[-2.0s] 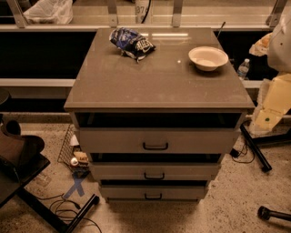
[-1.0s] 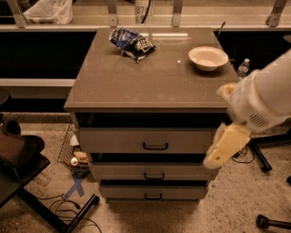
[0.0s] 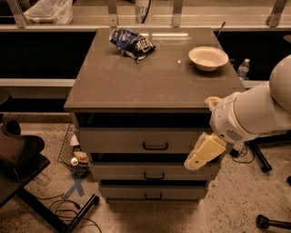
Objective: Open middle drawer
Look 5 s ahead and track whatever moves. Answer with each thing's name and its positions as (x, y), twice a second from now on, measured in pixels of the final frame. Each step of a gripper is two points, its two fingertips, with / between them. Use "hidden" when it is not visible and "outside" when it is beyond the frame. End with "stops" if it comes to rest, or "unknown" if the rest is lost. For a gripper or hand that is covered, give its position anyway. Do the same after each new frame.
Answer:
robot gripper: (206, 101)/(186, 167) (212, 113)/(190, 174) (220, 127)/(198, 183) (223, 134)/(204, 188) (222, 135)/(204, 189) (212, 147)/(197, 201) (203, 157)/(191, 208) (193, 157)/(186, 207) (188, 156)/(183, 204) (185, 153)/(180, 198) (184, 153)/(182, 197)

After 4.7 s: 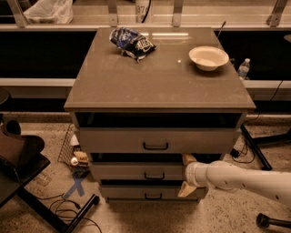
robot gripper: (184, 152)/(179, 196) (185, 153)/(184, 197) (187, 157)/(185, 192) (188, 161)/(185, 185) (188, 162)/(186, 179) stops

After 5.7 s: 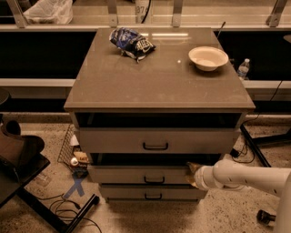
grey drawer with black handle: (154, 172) (154, 172) (154, 172) (154, 172) (154, 173) (154, 178) stops
robot gripper: (188, 163)/(186, 177) (189, 160)/(188, 190) (190, 158)/(190, 203) (189, 161)/(189, 196) (188, 164)/(187, 189) (191, 171)/(190, 185) (196, 179)/(195, 188) (204, 187)/(203, 195) (208, 190)/(206, 198) (199, 185)/(198, 192) (195, 182)/(195, 189)

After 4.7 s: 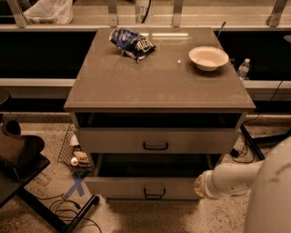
grey drawer with black handle: (154, 181) (154, 178) (154, 174) stops
robot gripper: (196, 183)/(196, 190) (195, 181)/(194, 189) (194, 179)/(193, 187) (195, 177)/(193, 185) (196, 172)/(195, 180) (195, 168)/(196, 176) (195, 168)/(196, 176) (195, 162)/(197, 185) (195, 156)/(200, 195) (195, 154)/(202, 200) (193, 155)/(201, 201)

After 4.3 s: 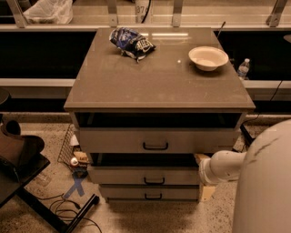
grey drawer with black handle: (154, 173) (154, 173) (154, 173) (154, 173) (154, 174) (154, 175) (154, 178) (154, 181) stops
robot gripper: (195, 153)/(202, 200) (194, 154)/(201, 201) (192, 155)/(200, 202) (191, 158)/(198, 202) (191, 162)/(196, 203) (191, 166)/(194, 203) (192, 172)/(194, 199) (193, 175)/(195, 194) stops

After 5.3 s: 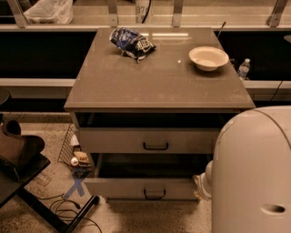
robot gripper: (194, 177)/(196, 194) (194, 177)/(196, 194) (194, 177)/(196, 194) (194, 177)/(196, 194) (194, 177)/(196, 194) (194, 177)/(197, 198) (194, 177)/(201, 210) (195, 171)/(203, 218) (193, 171)/(198, 210) (192, 173)/(195, 204) (193, 177)/(196, 204)

